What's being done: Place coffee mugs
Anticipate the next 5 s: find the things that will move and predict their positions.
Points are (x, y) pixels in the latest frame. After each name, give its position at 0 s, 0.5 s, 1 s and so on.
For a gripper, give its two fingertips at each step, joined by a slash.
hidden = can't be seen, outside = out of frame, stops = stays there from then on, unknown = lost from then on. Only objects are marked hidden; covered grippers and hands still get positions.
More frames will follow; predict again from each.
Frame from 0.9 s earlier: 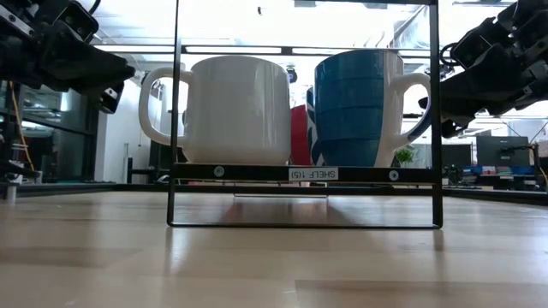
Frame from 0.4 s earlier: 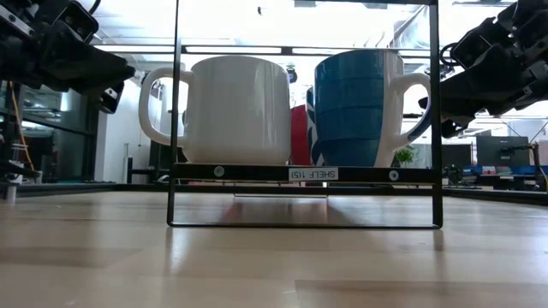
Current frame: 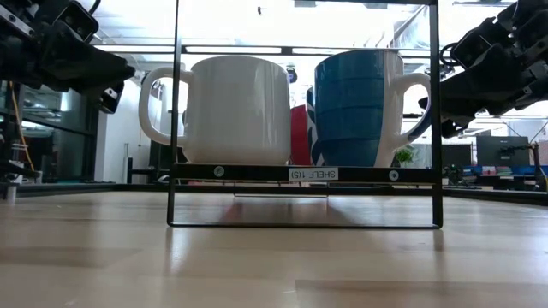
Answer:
robot's left gripper: (135, 45)/(130, 39) (140, 59)/(136, 54) (141, 48)/(139, 43) stops
robot's right gripper: (432, 90)/(420, 102) (432, 91)/(420, 102) (432, 92)/(420, 104) (432, 94)/(420, 105) (432, 94)/(421, 106) (436, 82)/(424, 94) (442, 96)/(432, 107) (446, 61)/(435, 73) stops

